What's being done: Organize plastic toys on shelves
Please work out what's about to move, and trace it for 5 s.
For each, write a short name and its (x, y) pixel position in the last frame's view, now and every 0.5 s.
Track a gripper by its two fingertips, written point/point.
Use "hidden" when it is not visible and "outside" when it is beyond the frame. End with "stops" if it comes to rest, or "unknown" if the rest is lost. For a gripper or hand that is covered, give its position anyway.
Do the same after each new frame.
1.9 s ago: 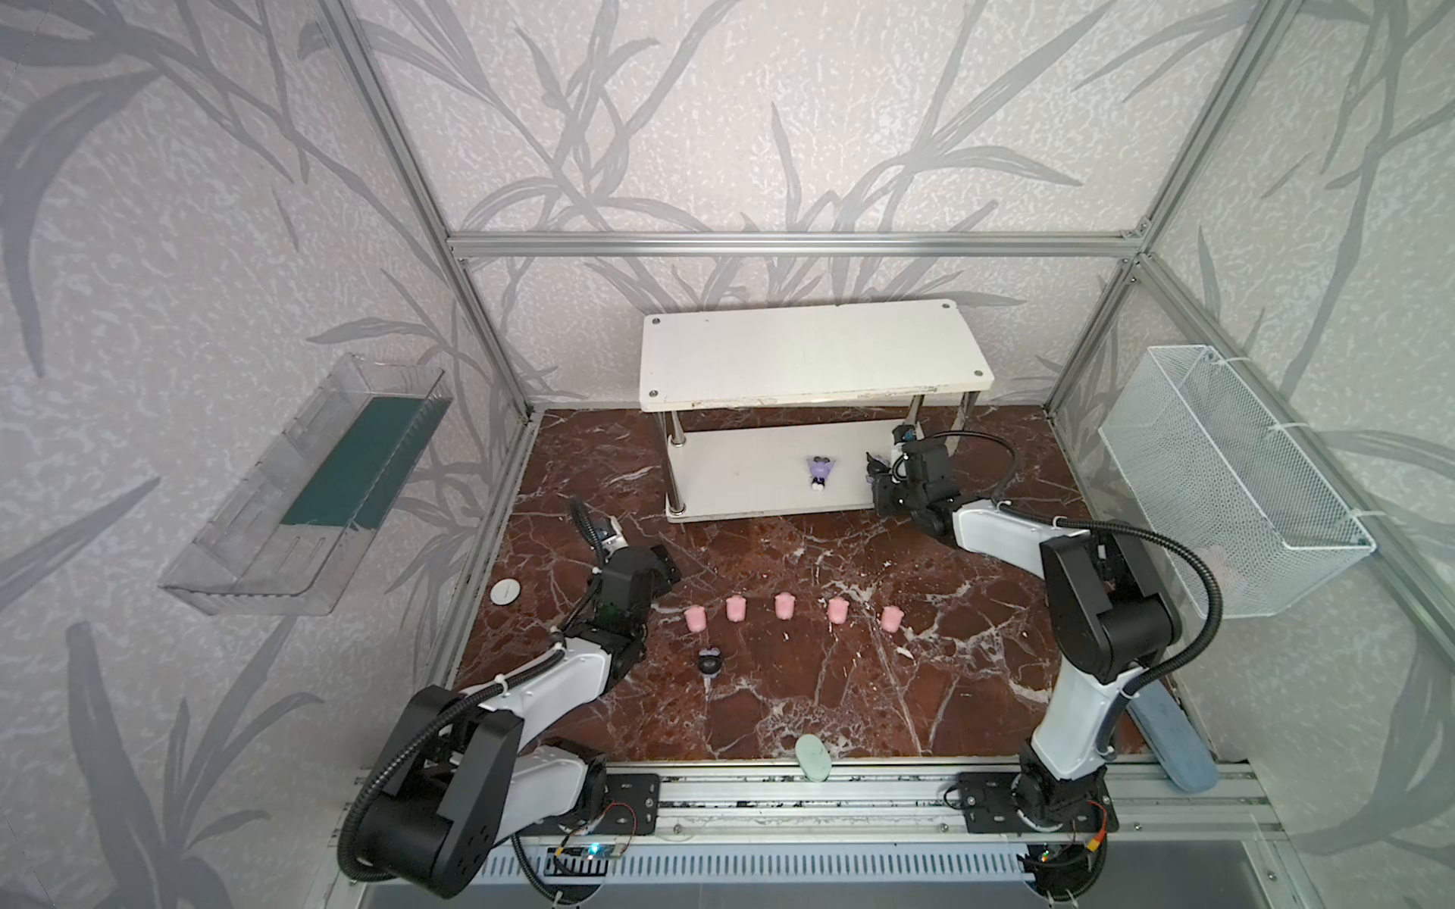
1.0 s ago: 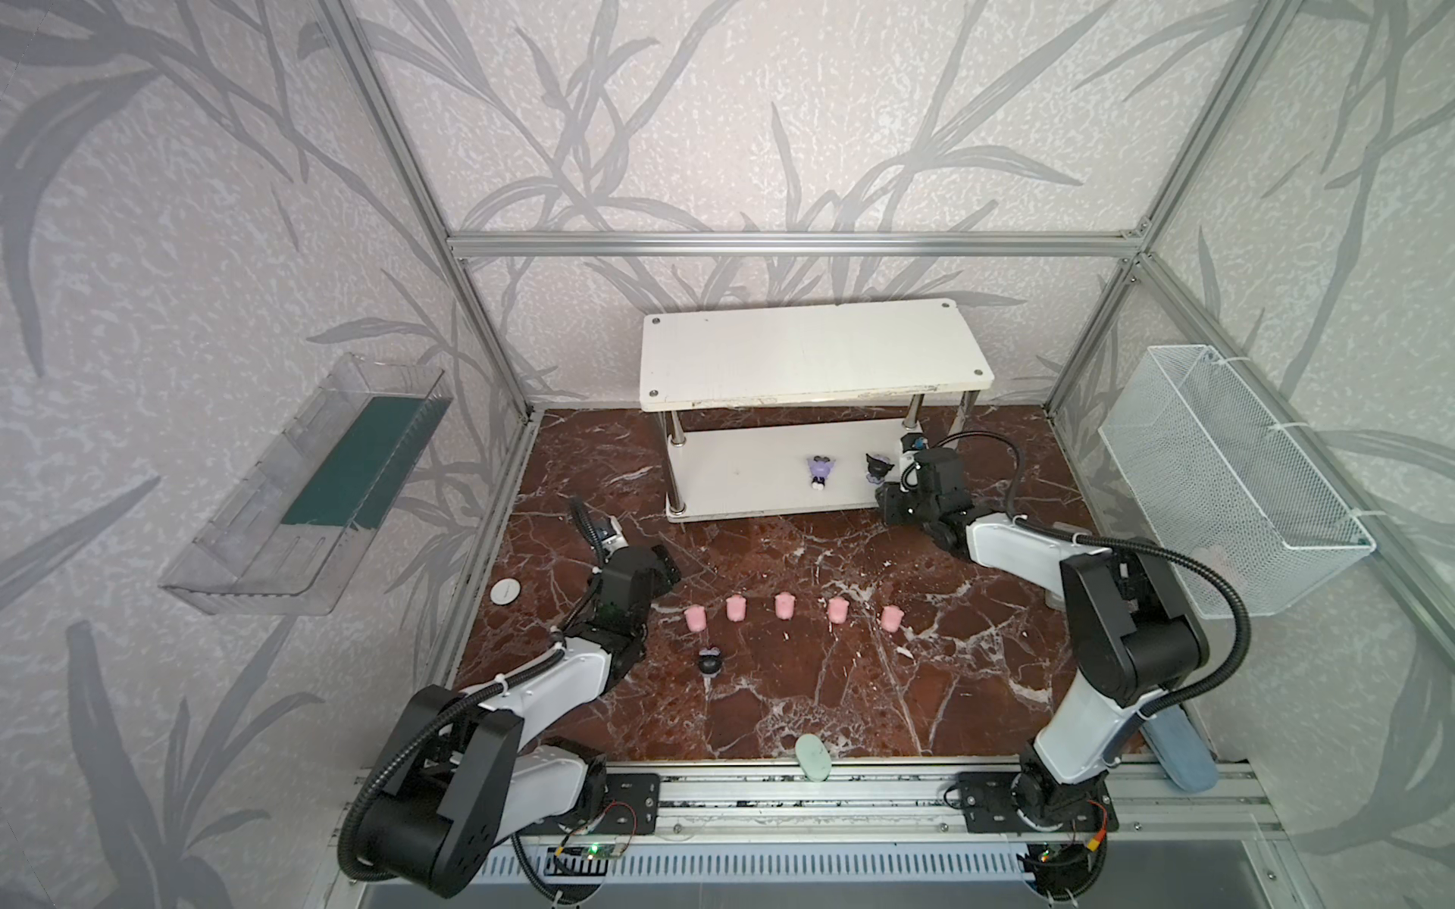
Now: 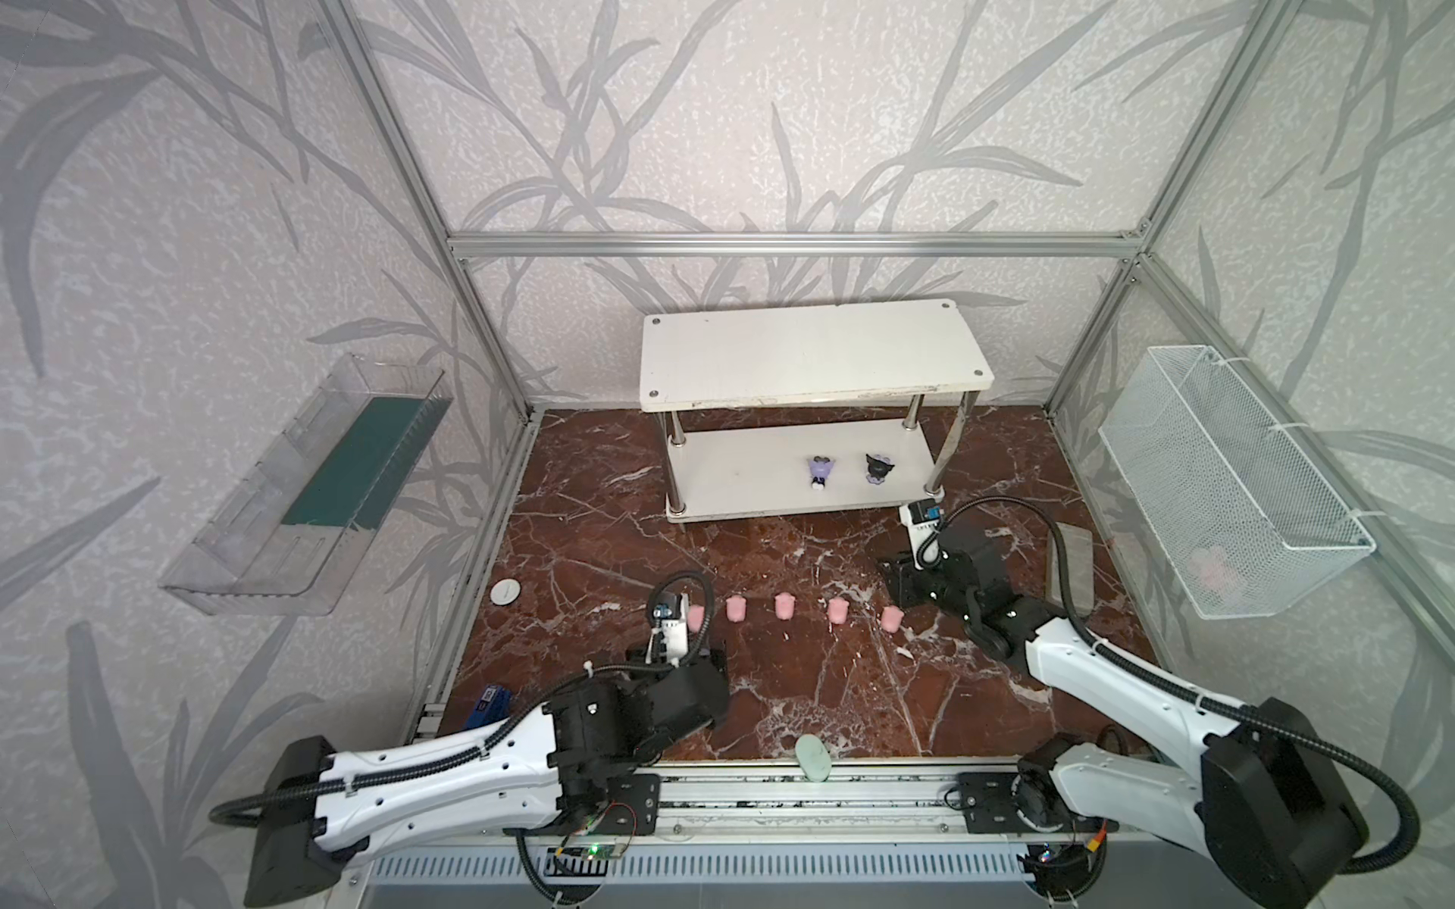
left gripper: (680, 659)/(721, 657) (689, 678)/(730, 679) (694, 676)/(734, 678) (697, 669)/(736, 671) (700, 664)/(736, 667) (703, 661)/(734, 664) (706, 657)/(732, 662) (707, 657)/(727, 661) (707, 656)/(727, 660) (711, 638)/(731, 643) (740, 568)/(760, 575)

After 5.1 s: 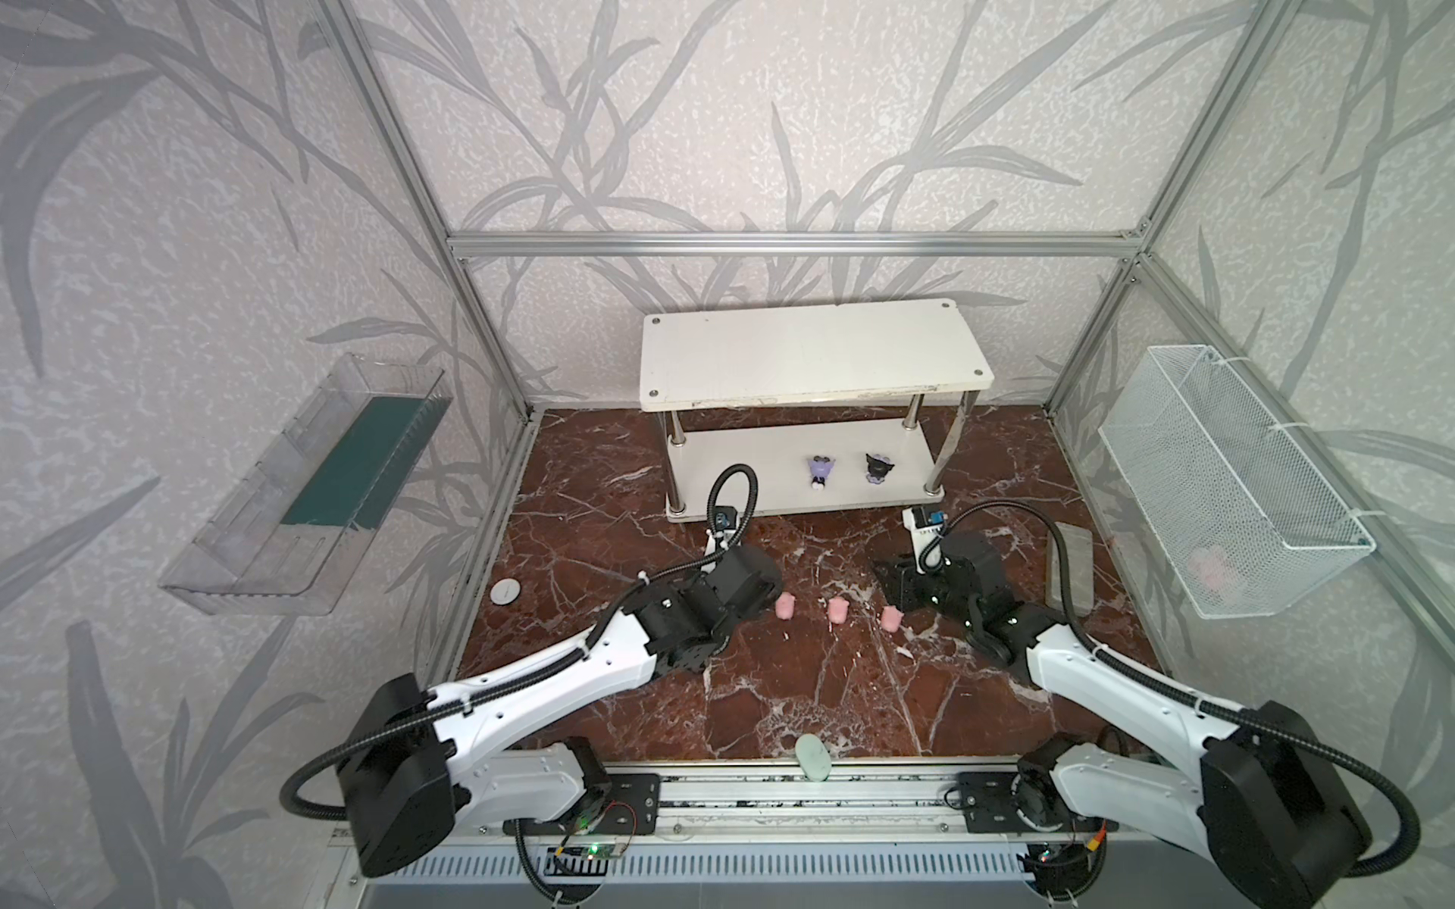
left gripper: (746, 554)/(766, 561) (756, 512)/(776, 518) (764, 475)/(784, 482) (757, 468)/(778, 475) (753, 461)/(773, 468) (746, 458)/(766, 465) (742, 455)/(762, 462) stops

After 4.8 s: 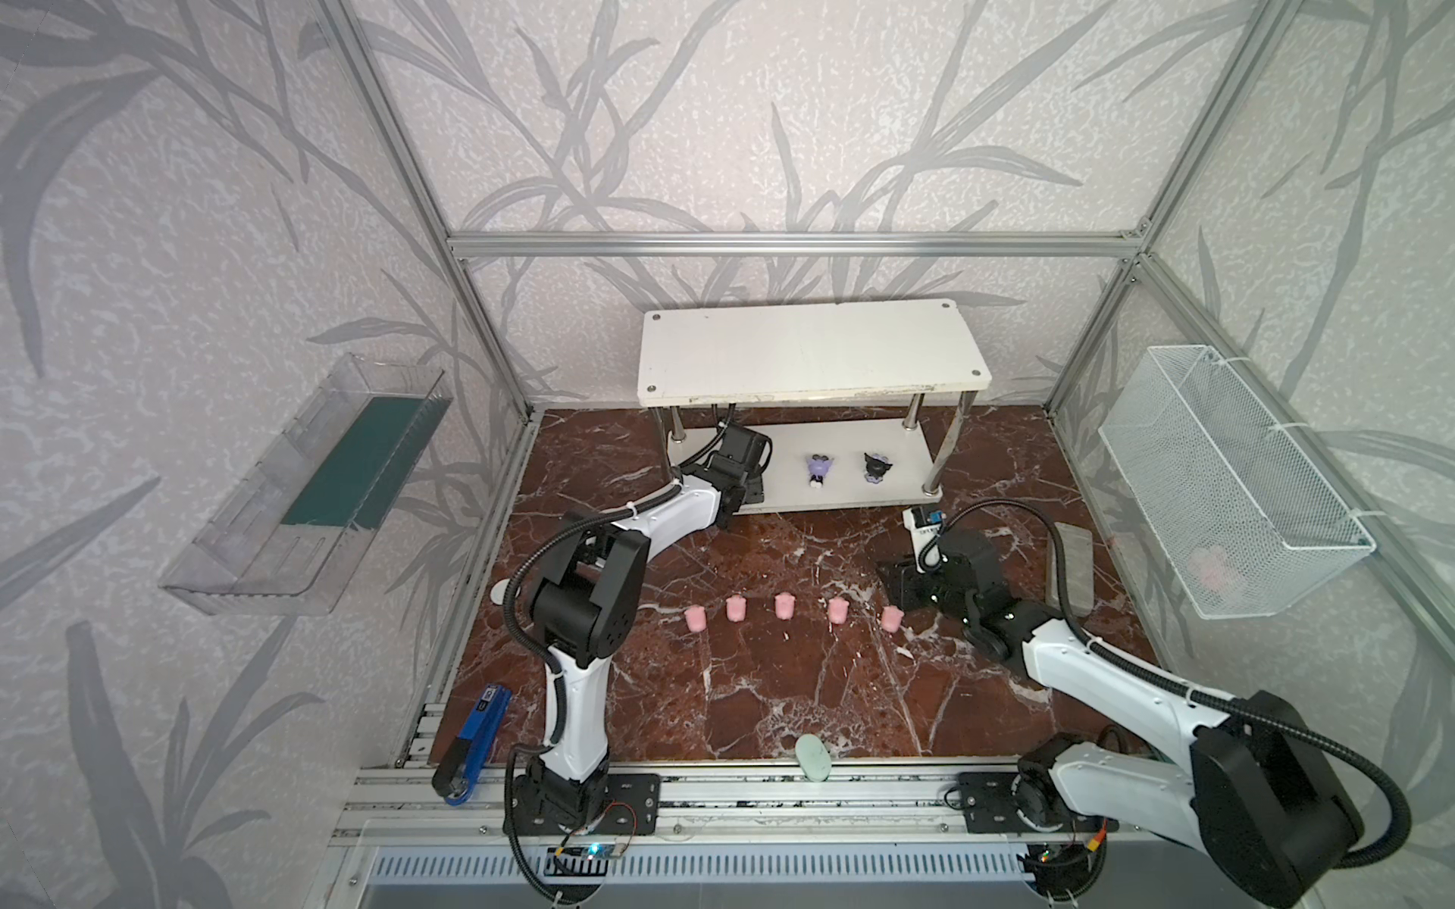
left gripper: (732, 454)/(753, 461) (729, 457)/(753, 465) (725, 460)/(754, 468) (724, 462)/(757, 472) (729, 468)/(763, 477) (739, 487)/(773, 497) (717, 524)/(752, 535) (681, 559)/(718, 570) stops
right gripper: (878, 570)/(905, 552) (877, 570)/(904, 552) (876, 570)/(903, 552) (875, 570)/(903, 552) (875, 570)/(903, 552) (875, 570)/(903, 552) (881, 585)/(906, 566) (887, 608)/(910, 588) (881, 622)/(904, 602) stops

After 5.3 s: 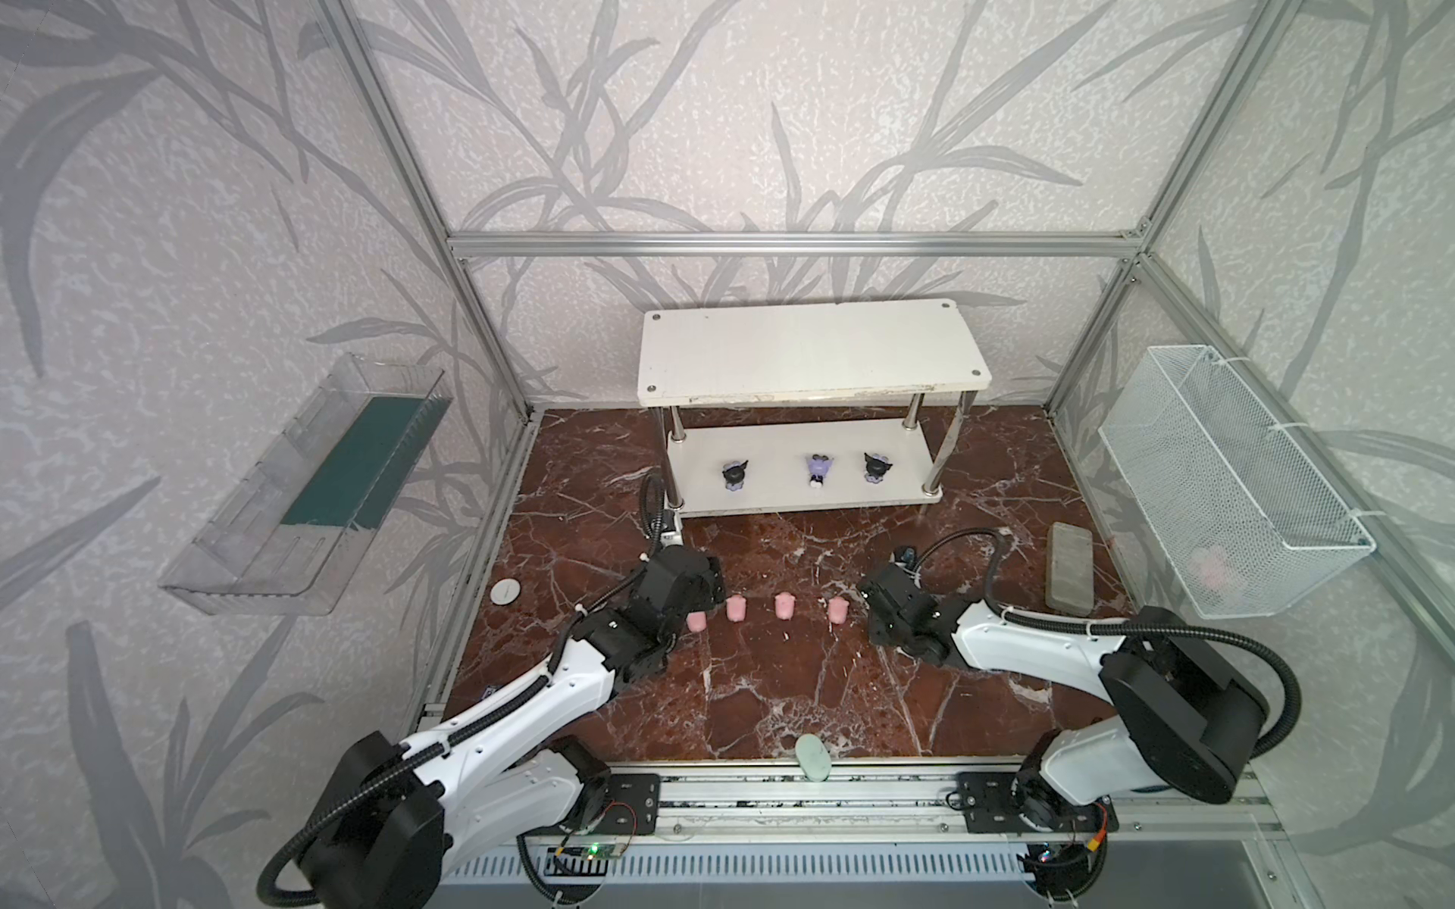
pink pig toy: hidden hidden (921, 464) (914, 377) hidden hidden hidden hidden (932, 343) stops
right gripper: (878, 618)/(891, 604) (889, 600)/(903, 586) (914, 473)/(932, 461) (905, 370)/(925, 363) (908, 332)/(928, 325) (919, 342)/(940, 335) (920, 345)/(943, 338) (930, 341)/(948, 326) (941, 335)/(954, 310) (975, 377)/(978, 345) (913, 546)/(931, 522)

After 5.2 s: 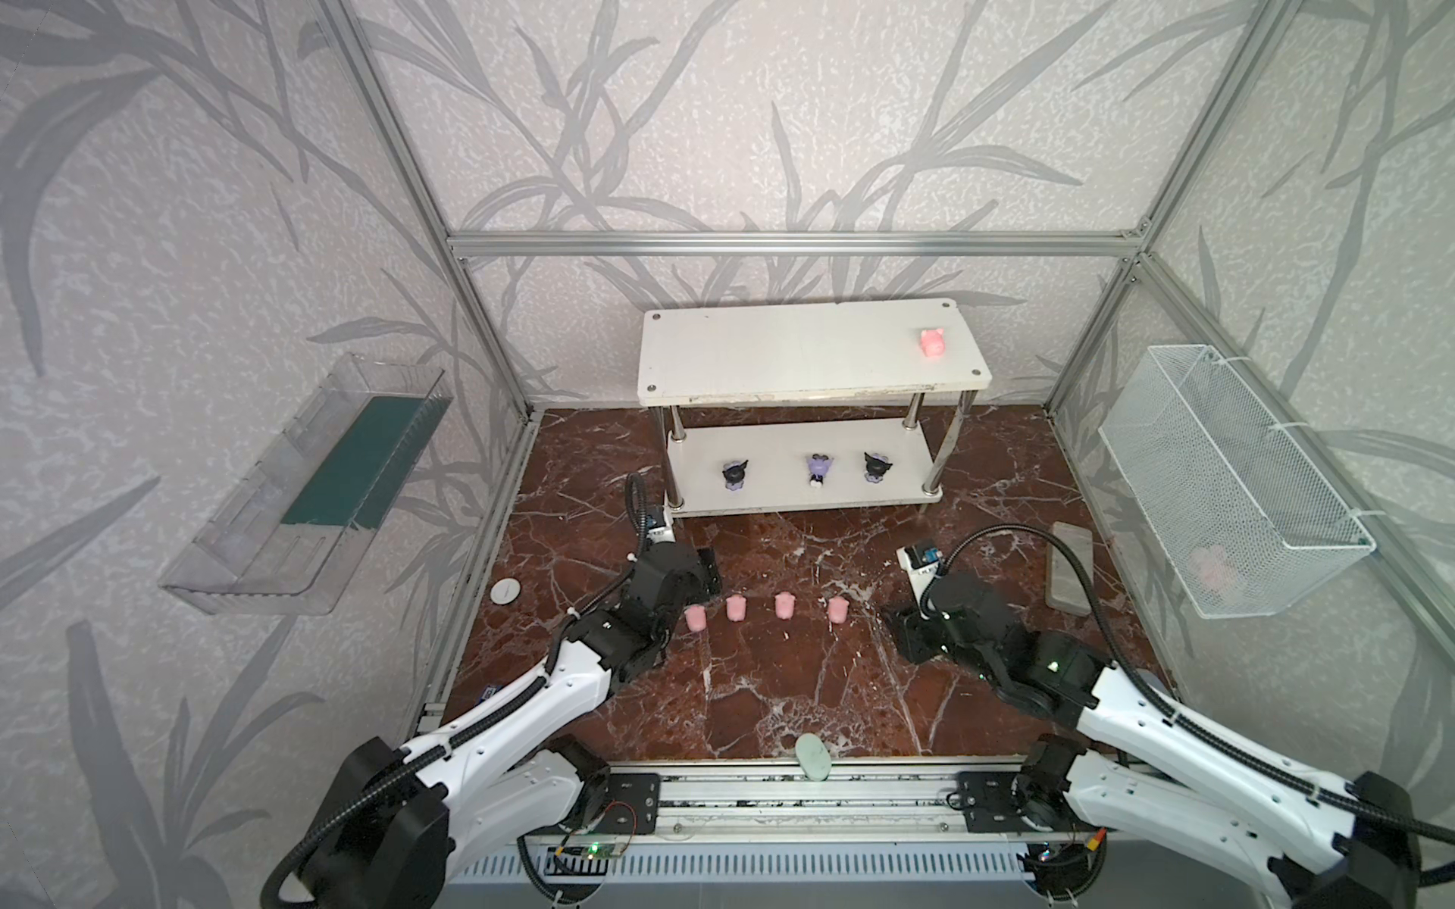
pink pig toy: (837, 609) hidden hidden hidden hidden hidden (871, 518) (883, 432) (887, 358) hidden hidden
right gripper: (884, 625)/(909, 604) (834, 628)/(861, 612) (824, 620)/(852, 606) (823, 616)/(847, 603) (825, 615)/(844, 604) (827, 609)/(845, 597) (852, 555)/(870, 544) (875, 445)/(894, 433) (878, 367)/(899, 359) (876, 350)/(896, 343) (873, 350)/(894, 343)

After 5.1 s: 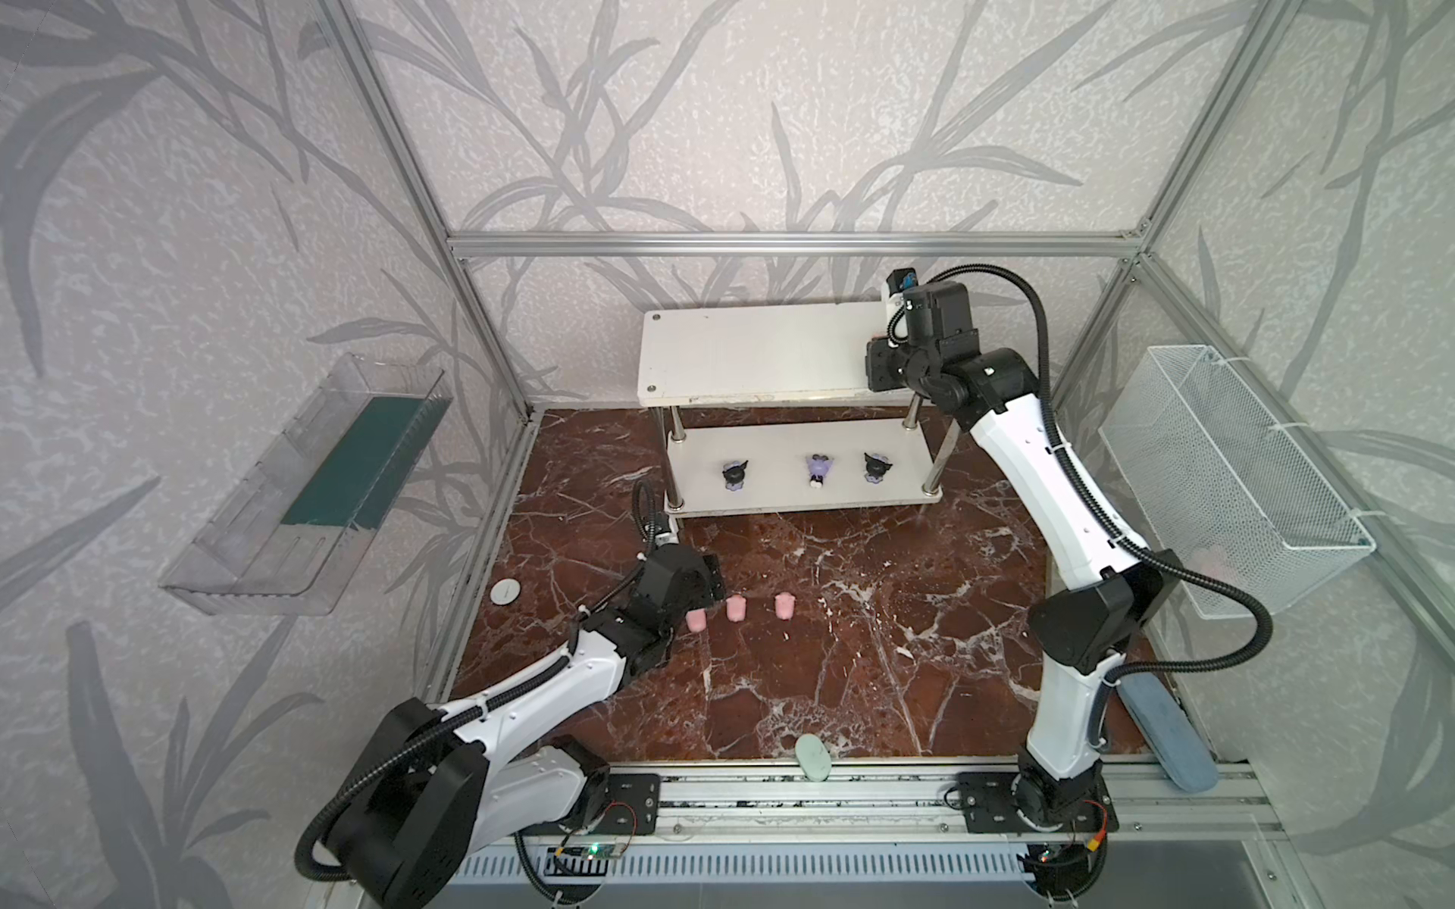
right gripper: (873, 350)/(894, 343) (874, 349)/(896, 335) (876, 347)/(893, 326) (871, 364)/(885, 338) (836, 459)/(855, 436) (801, 554)/(825, 535) (772, 628)/(800, 612) (769, 620)/(796, 605) (767, 613)/(793, 600) stops

